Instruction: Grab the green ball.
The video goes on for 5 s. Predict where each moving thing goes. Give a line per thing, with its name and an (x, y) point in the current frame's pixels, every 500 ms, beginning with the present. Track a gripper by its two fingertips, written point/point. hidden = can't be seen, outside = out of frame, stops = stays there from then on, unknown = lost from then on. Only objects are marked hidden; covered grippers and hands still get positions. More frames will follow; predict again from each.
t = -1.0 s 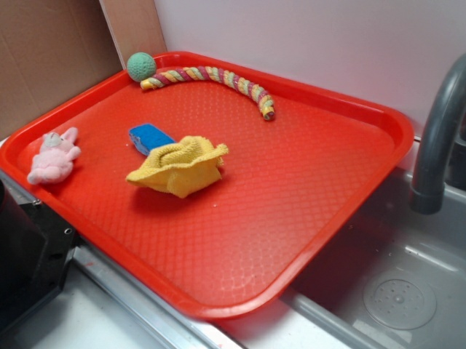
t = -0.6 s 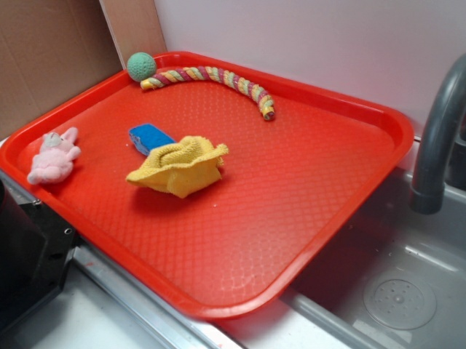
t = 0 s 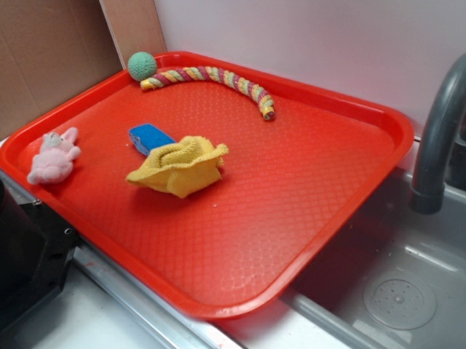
green dimpled ball: (142, 66) (153, 61) (155, 60) (157, 60) stops
robot's right gripper: outside outside (76, 3)/(135, 3) (80, 11)/(137, 9) (102, 21)/(156, 11) (116, 45)/(163, 34) (121, 44)/(166, 35) (130, 48)/(174, 41) (144, 50)/(184, 45) (127, 55)/(170, 46) (138, 63)/(178, 56)

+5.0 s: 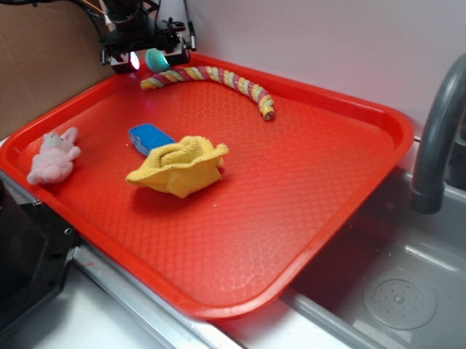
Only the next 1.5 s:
green dimpled ball: (159, 59) (154, 57) (141, 46) (122, 22)
robot's right gripper: (138, 63)/(178, 56) (148, 62)/(174, 57) (133, 42)/(152, 38) (107, 8)/(123, 2)

